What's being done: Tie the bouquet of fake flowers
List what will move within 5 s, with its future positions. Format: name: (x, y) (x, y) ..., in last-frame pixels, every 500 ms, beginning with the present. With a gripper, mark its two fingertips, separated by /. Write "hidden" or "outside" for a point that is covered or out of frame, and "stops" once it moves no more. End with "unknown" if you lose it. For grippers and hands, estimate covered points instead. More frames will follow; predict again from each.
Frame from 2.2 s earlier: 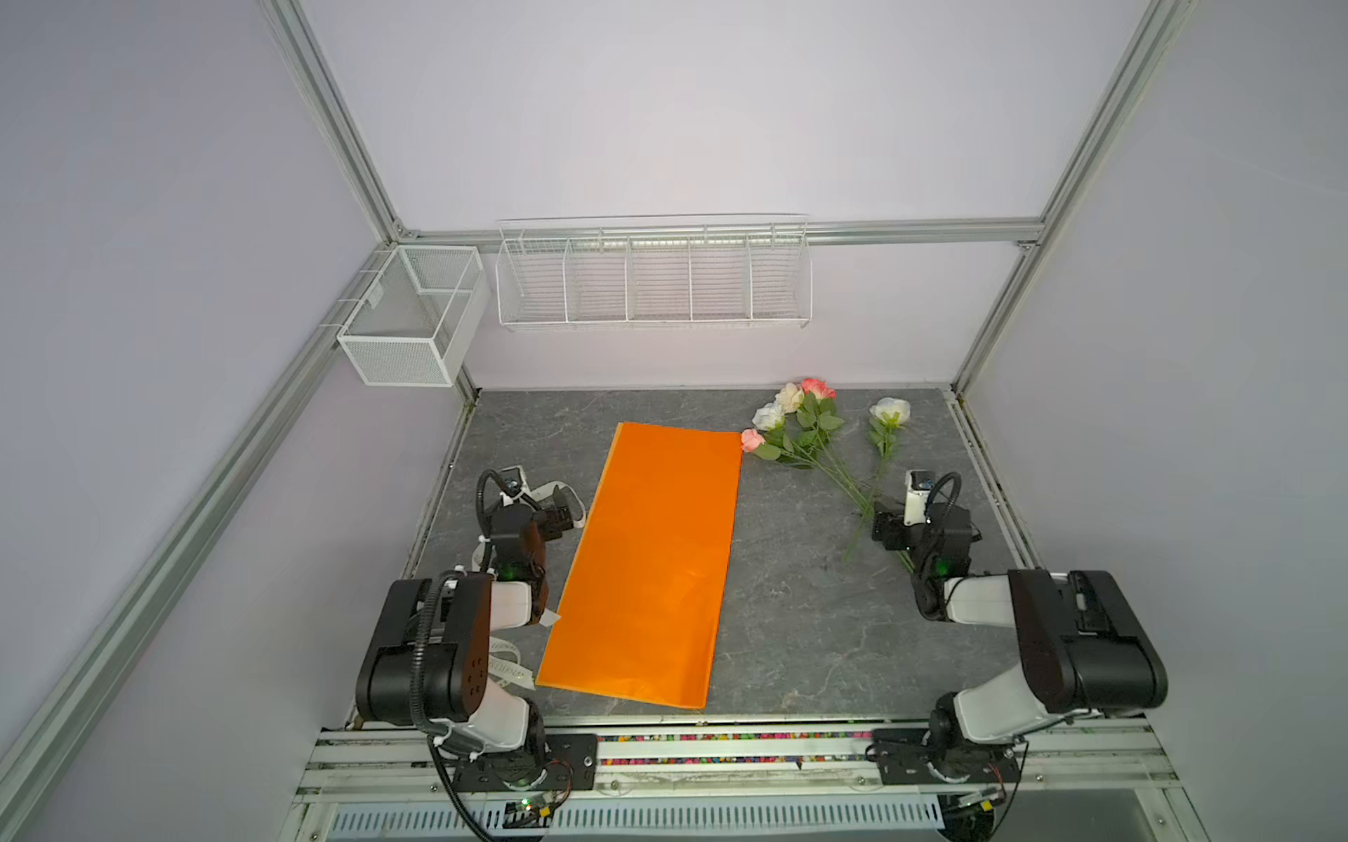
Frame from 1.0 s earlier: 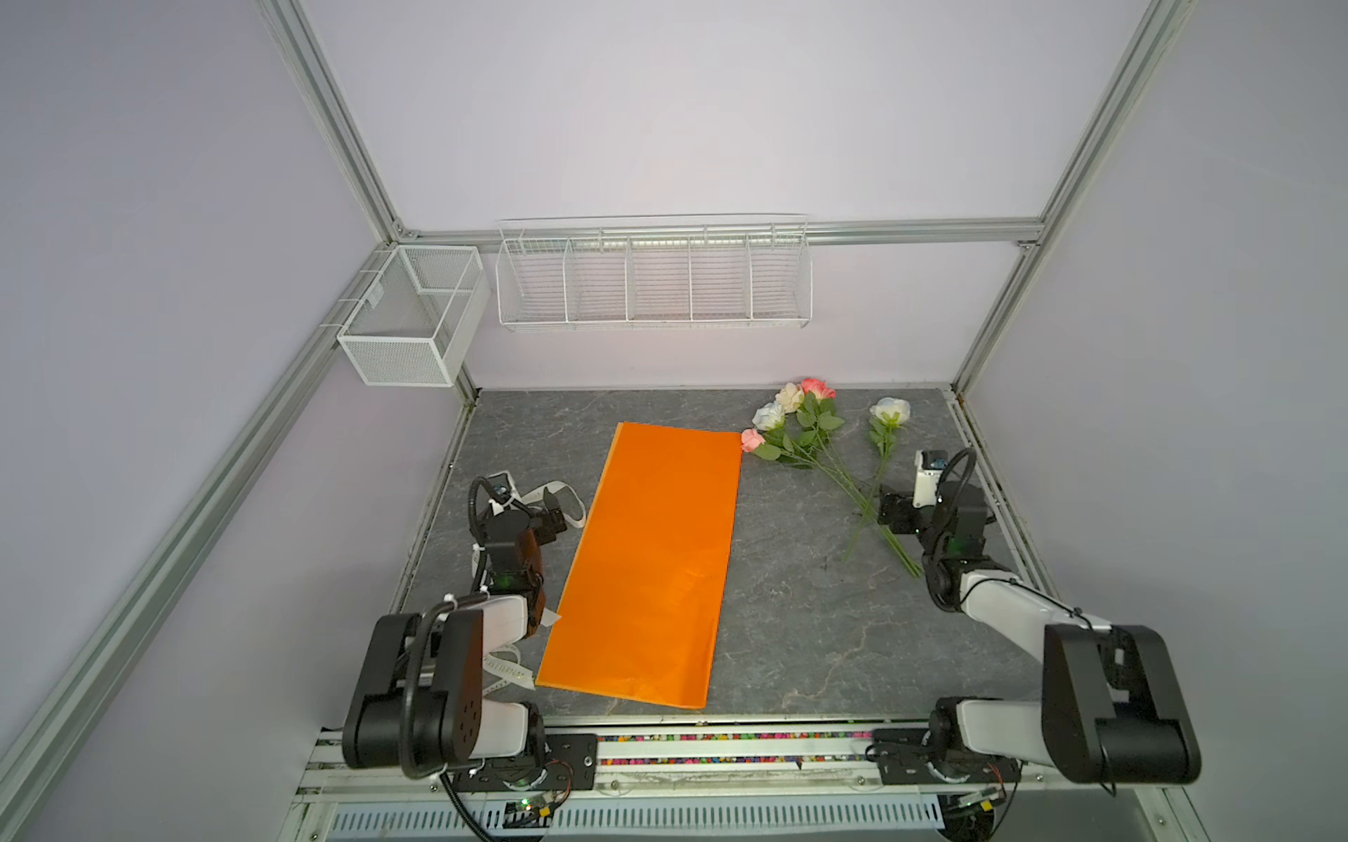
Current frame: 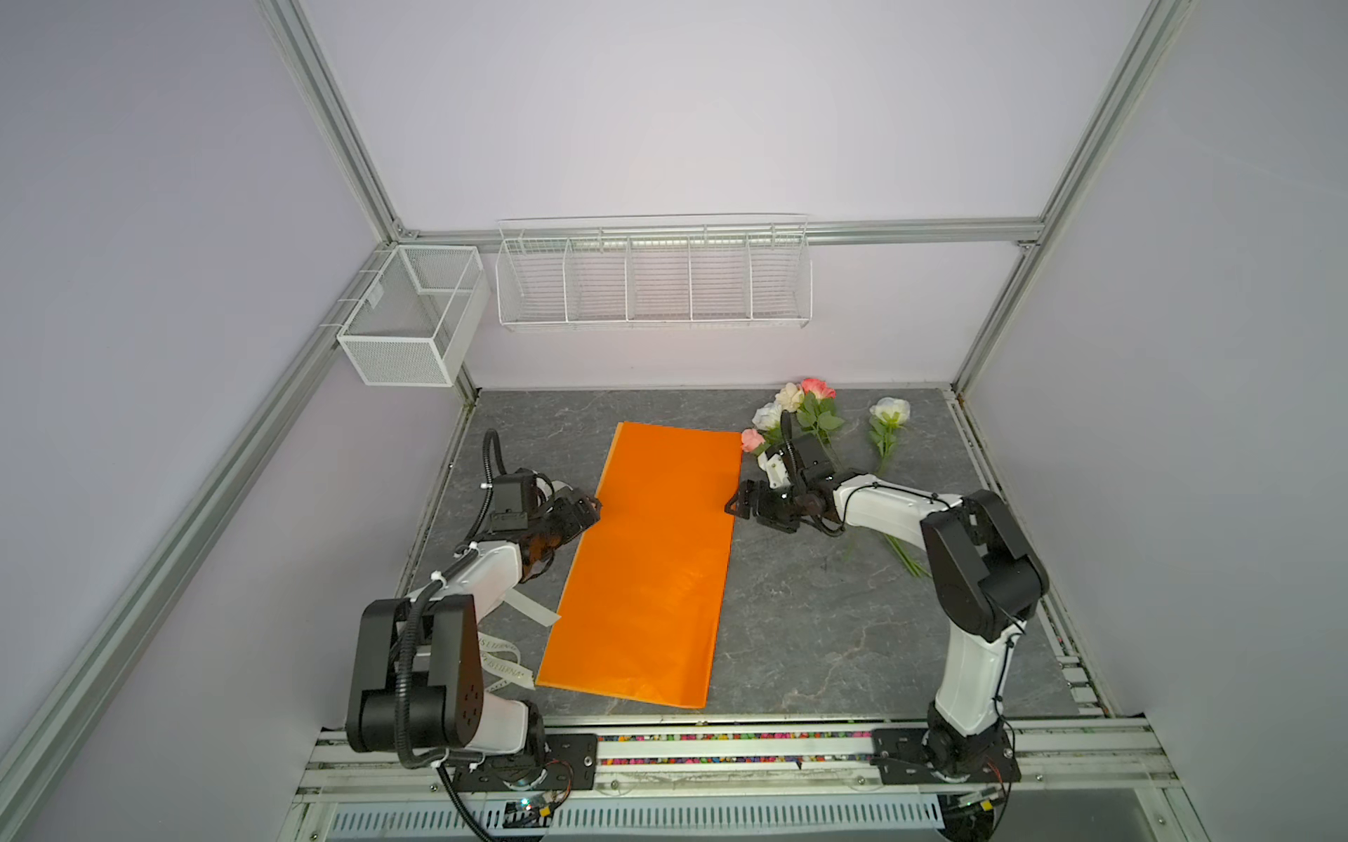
orange wrapping paper: (649, 564) (655, 558) (667, 542) (672, 530) (672, 530) (672, 530) (673, 530) (677, 527) (690, 519) stops
robot's left gripper: (564, 531)/(598, 504) (546, 524)/(575, 494) (482, 532)/(508, 496) (462, 513)/(492, 476) (478, 576)/(505, 533) (452, 610)/(480, 557) (433, 614)/(461, 558) (445, 600)/(473, 548) (466, 592)/(496, 546) (468, 592)/(498, 546) (502, 577)/(530, 538)
robot's right gripper: (725, 509)/(757, 520) (713, 514)/(721, 516) (737, 475)/(739, 475) (718, 476)/(747, 465) (645, 584)/(668, 557) (603, 622)/(629, 589) (599, 649)/(625, 611) (623, 618)/(629, 611) (669, 619)/(676, 606) (668, 650)/(685, 617) (674, 633)/(681, 622)

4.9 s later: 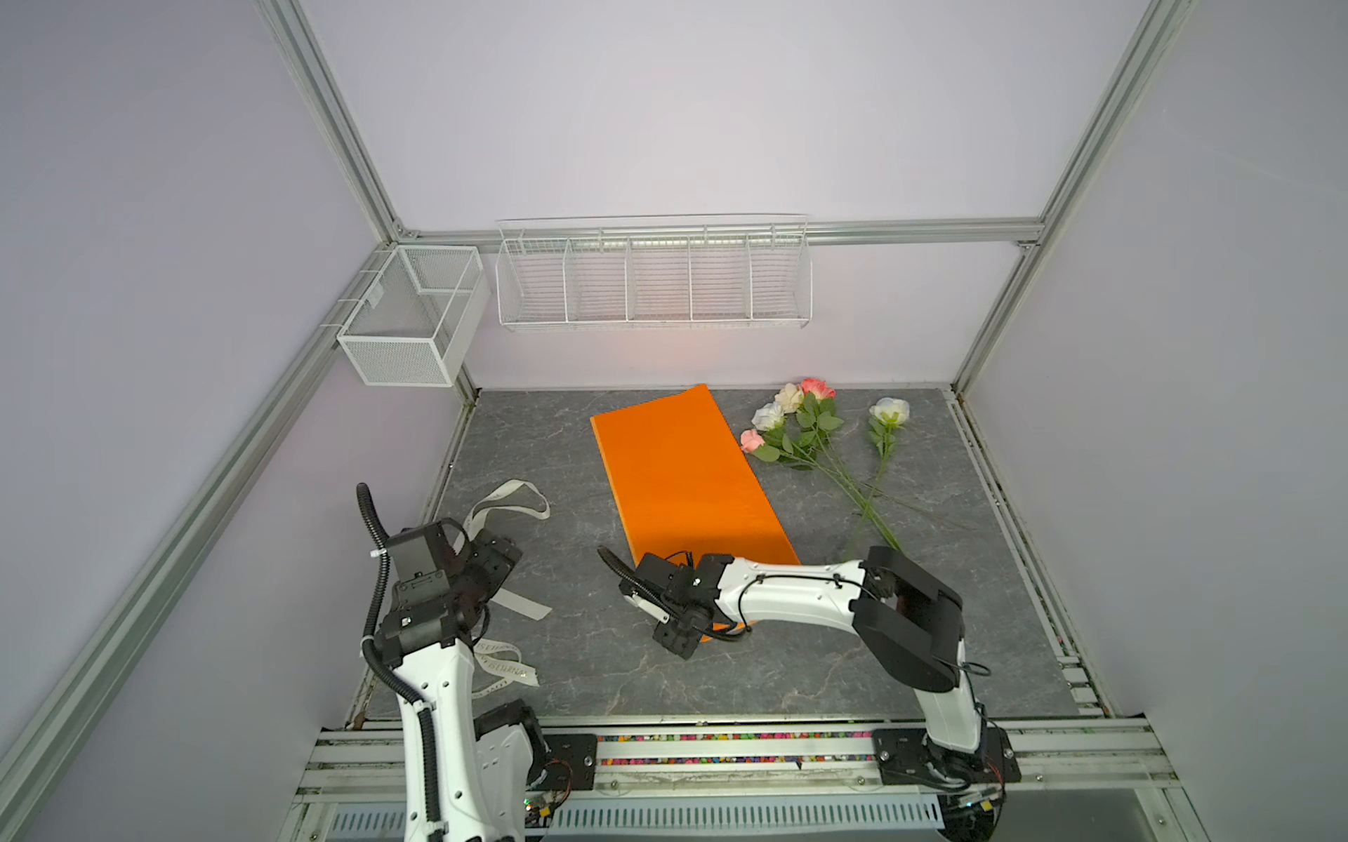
robot's left gripper: (483, 585)/(511, 541) (618, 595)/(644, 568) (649, 612)/(665, 588) (660, 608)/(668, 592) (663, 605)/(666, 598) stops

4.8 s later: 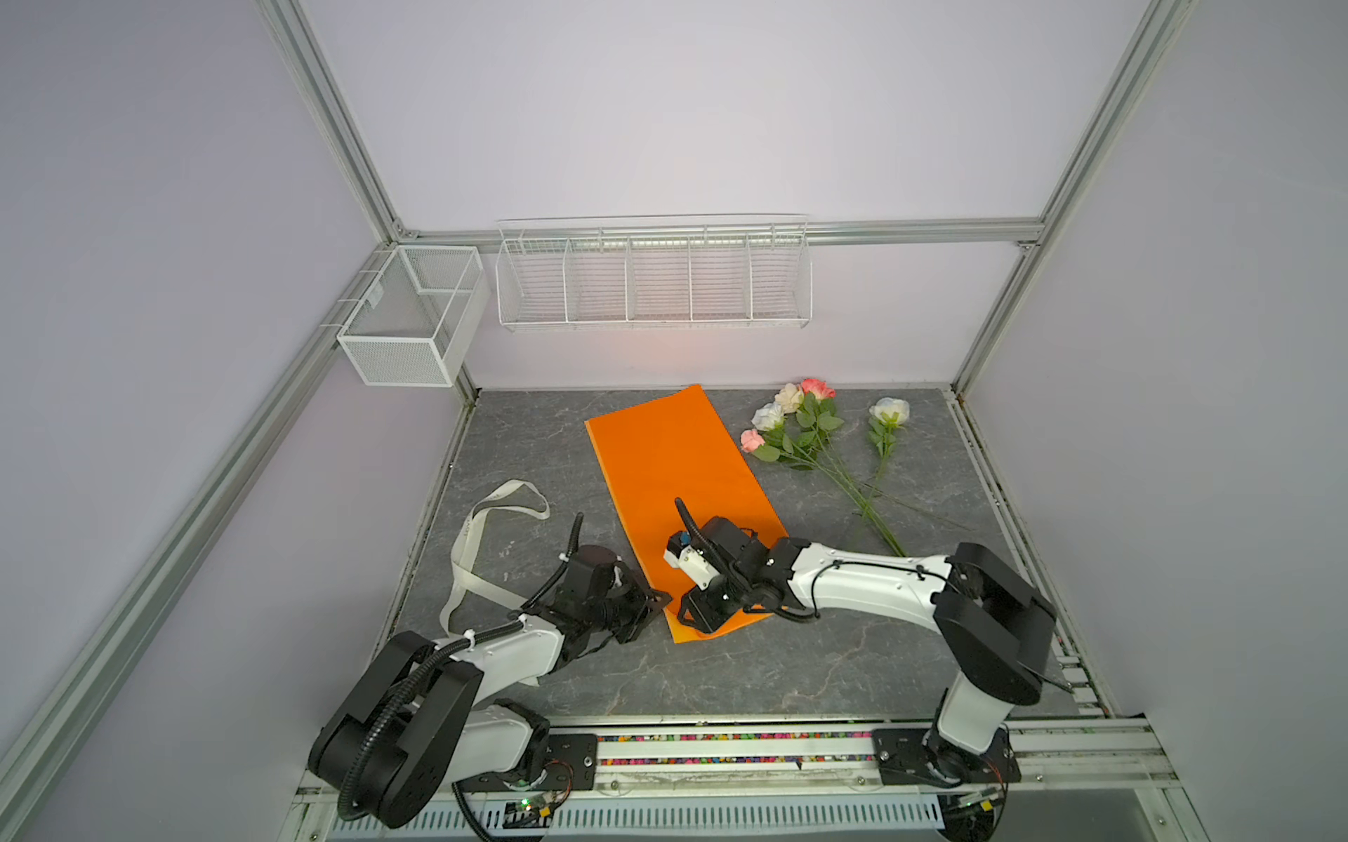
orange wrapping paper: (691, 516) (691, 516) (693, 519) (713, 512) (738, 498) (700, 524) (661, 546) (636, 559) (613, 560) (642, 552) (668, 530)
white ribbon: (497, 583) (497, 583) (497, 583) (497, 583) (497, 583) (494, 584) (487, 586) (476, 587) (463, 589) stops
ivory white flower: (878, 467) (878, 467) (878, 467) (878, 467) (878, 467) (878, 467) (878, 467) (878, 467) (878, 467) (880, 467) (904, 457)
pale peach rose: (838, 465) (838, 465) (838, 465) (838, 465) (838, 465) (838, 465) (838, 465) (838, 465) (838, 465) (838, 465) (876, 453)
coral pink rose: (849, 463) (849, 463) (849, 463) (849, 463) (849, 463) (849, 463) (849, 463) (849, 463) (849, 463) (849, 463) (885, 450)
bluish white flower: (836, 476) (836, 476) (836, 476) (836, 476) (836, 476) (836, 476) (836, 476) (836, 476) (836, 476) (836, 476) (876, 465)
small light pink rose: (826, 469) (826, 469) (826, 469) (826, 469) (826, 469) (826, 469) (826, 469) (826, 469) (826, 469) (828, 467) (866, 459)
robot's left gripper: (669, 600)/(669, 599) (669, 599)/(670, 598) (639, 608)/(660, 575) (648, 549)/(665, 534) (688, 529)/(703, 518) (640, 566)/(652, 553) (582, 601)/(598, 584) (609, 538)/(630, 520) (628, 532)/(650, 516) (641, 533)/(662, 519) (671, 514)/(692, 500)
robot's right gripper: (680, 620)/(692, 610) (680, 625)/(688, 617) (701, 597)/(702, 596) (806, 511)/(808, 511) (882, 508)/(883, 509) (877, 497)/(878, 498) (820, 487)/(821, 487) (810, 530)/(811, 530) (783, 528)/(784, 528) (819, 494)/(831, 496) (865, 477)/(881, 483)

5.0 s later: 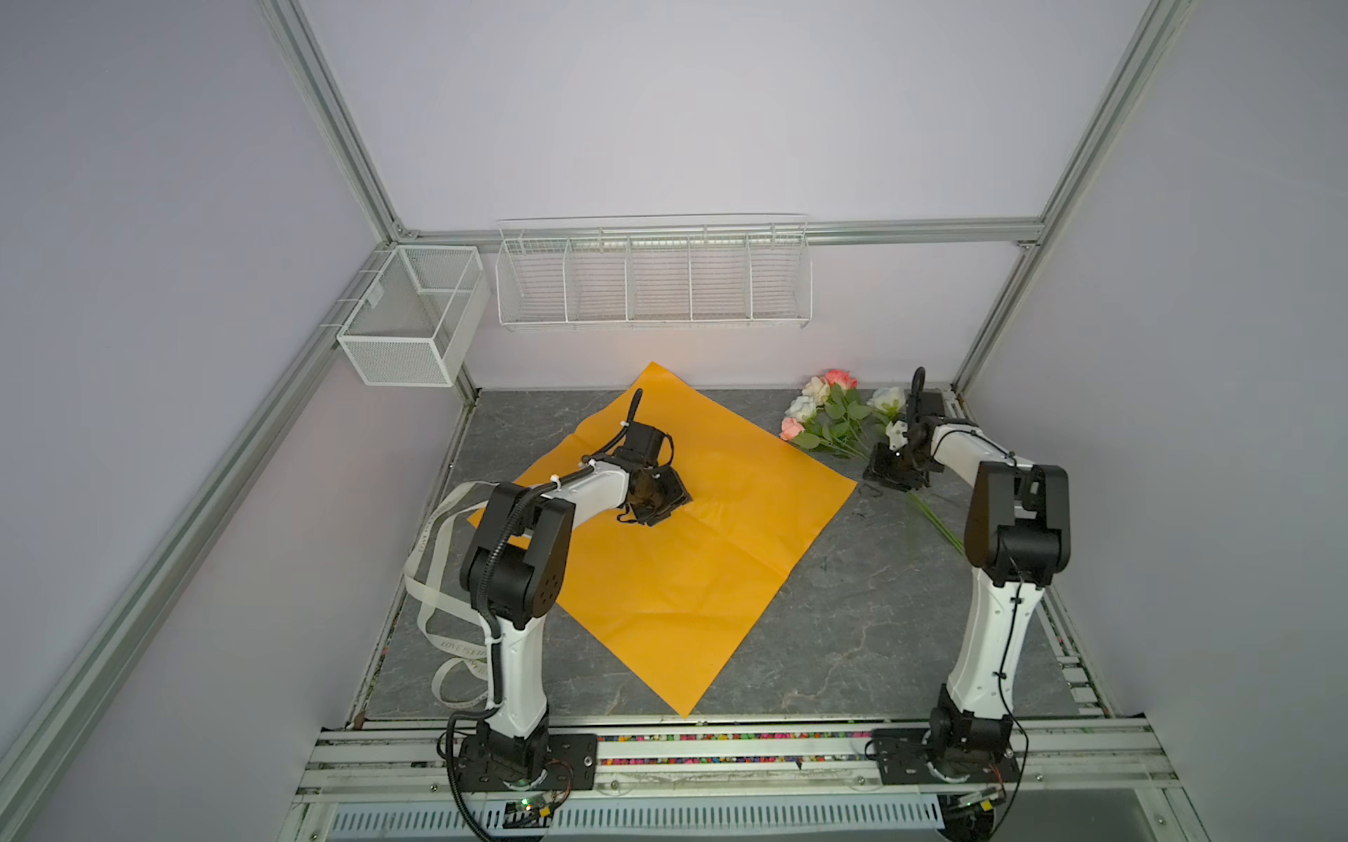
ivory white flower: (904, 457) (906, 456) (908, 455) (908, 455) (908, 455) (911, 455) (824, 438) (684, 476) (673, 478) (671, 488) (670, 493)
robot's left gripper: (671, 514)/(692, 500) (682, 518)/(703, 501) (655, 531)/(678, 515) (656, 558)/(677, 541) (656, 529)/(679, 512) (667, 530)/(691, 513) (606, 523)/(635, 499) (560, 550)/(591, 521) (560, 560)/(591, 530) (572, 556)/(602, 528) (664, 532)/(698, 513)
robot's right gripper: (865, 477)/(881, 483) (849, 474)/(870, 483) (780, 509)/(794, 511) (809, 507)/(825, 509) (925, 448)/(944, 454) (902, 465)/(910, 467) (862, 431)/(864, 431) (675, 469)/(677, 469) (673, 489)/(676, 489) (668, 475)/(690, 479) (889, 429)/(909, 435)

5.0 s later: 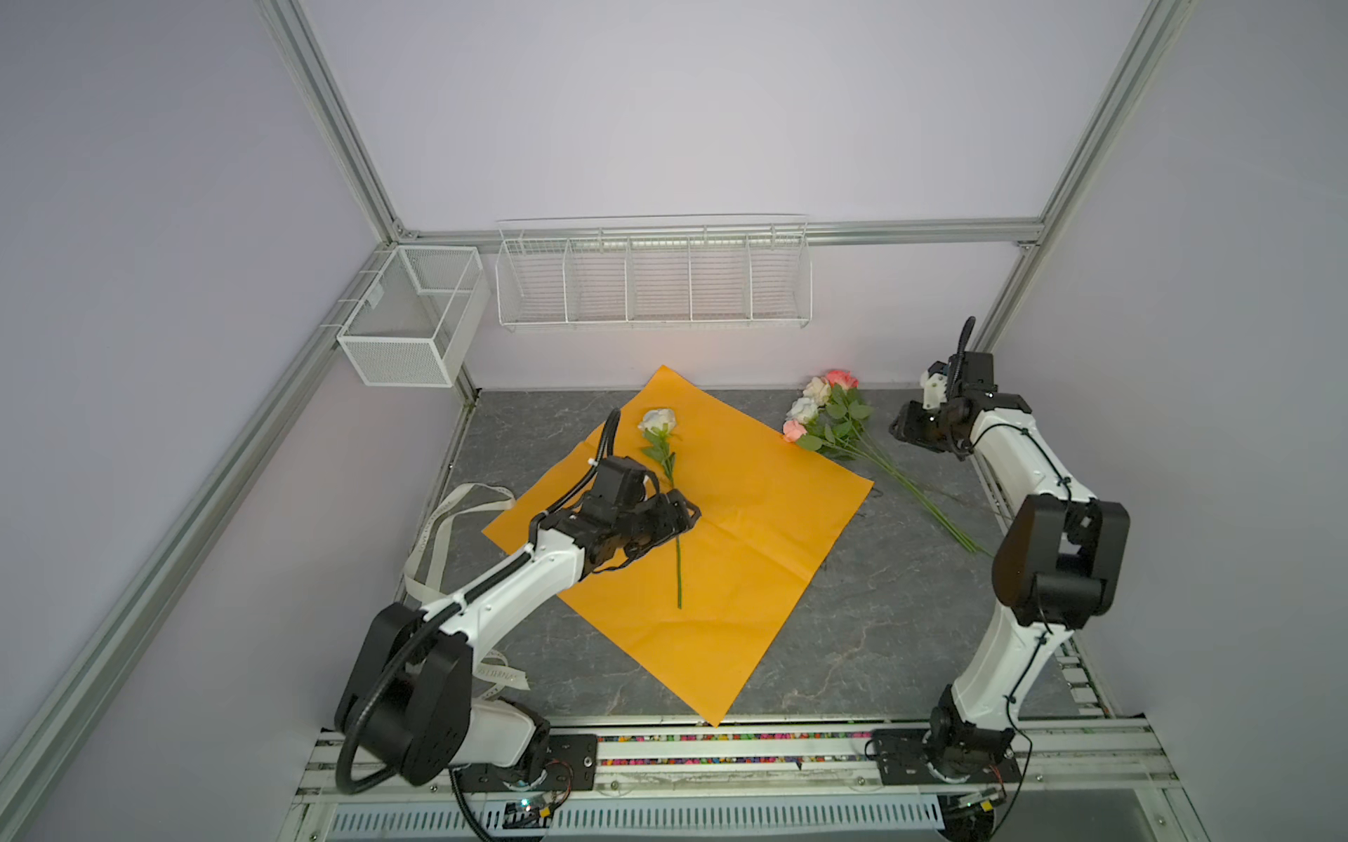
pale peach rose: (876, 453) (876, 453) (874, 453) (872, 456) (867, 438) (748, 461) (696, 472) stops
coral pink rose: (885, 450) (885, 450) (885, 450) (893, 450) (915, 454) stops
robot's left gripper: (664, 532)/(697, 513) (688, 529)/(721, 511) (693, 528)/(726, 510) (734, 522)/(766, 507) (715, 510)/(752, 496) (628, 511)/(666, 486) (599, 538)/(640, 510) (629, 536)/(668, 509) (729, 508)/(771, 490) (817, 506)/(859, 491) (815, 511)/(857, 496)
robot's right gripper: (889, 429)/(909, 435) (873, 448)/(887, 450) (861, 452)/(873, 453) (870, 452)/(875, 452) (870, 428)/(873, 429) (739, 458)/(741, 458) (687, 454)/(691, 456) (704, 459)/(718, 463) (884, 428)/(900, 435) (912, 451)/(930, 456) (916, 464)/(922, 466)

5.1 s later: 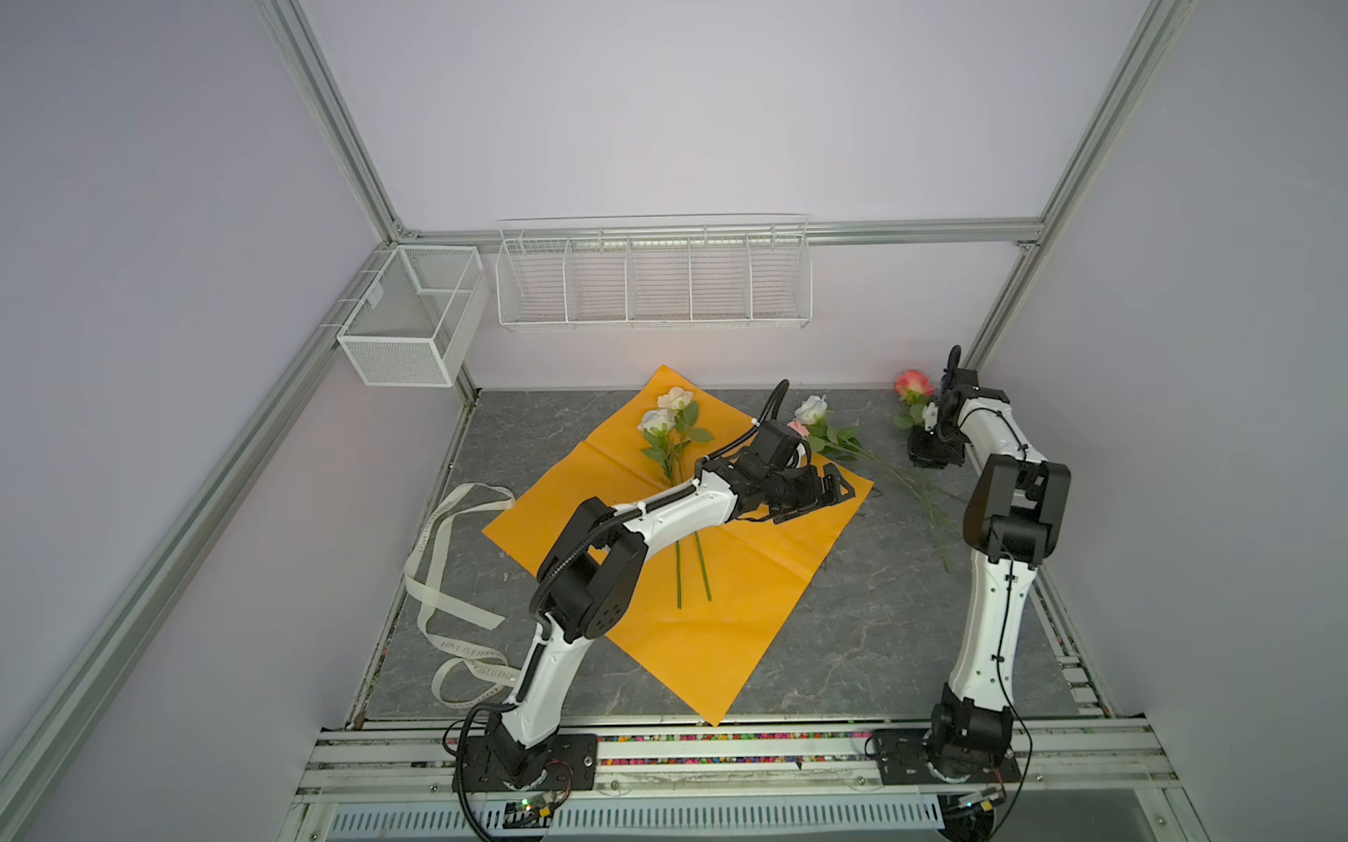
coral pink rose: (923, 457) (908, 450) (758, 450) (697, 466) (676, 477) stops
bluish white flower: (883, 467) (883, 467) (859, 457) (859, 457) (859, 457) (859, 457) (859, 457) (861, 457) (872, 457) (883, 457) (873, 442)
robot's left gripper: (812, 509)/(855, 494) (738, 487)/(780, 470) (635, 501)/(674, 476) (594, 522)/(633, 493) (595, 529)/(633, 498) (627, 529)/(663, 501) (720, 507)/(760, 487) (730, 509)/(770, 490) (730, 510)/(770, 490) (728, 511)/(768, 492) (713, 504)/(756, 486)
robot's right gripper: (917, 464)/(921, 465) (892, 439)/(894, 440) (752, 445)/(753, 445) (677, 473)/(679, 473) (660, 483)/(668, 485) (752, 430)/(770, 435) (869, 462)/(888, 464) (864, 455)/(881, 453) (866, 460)/(880, 458) (879, 465)/(884, 465) (888, 462)/(889, 463)

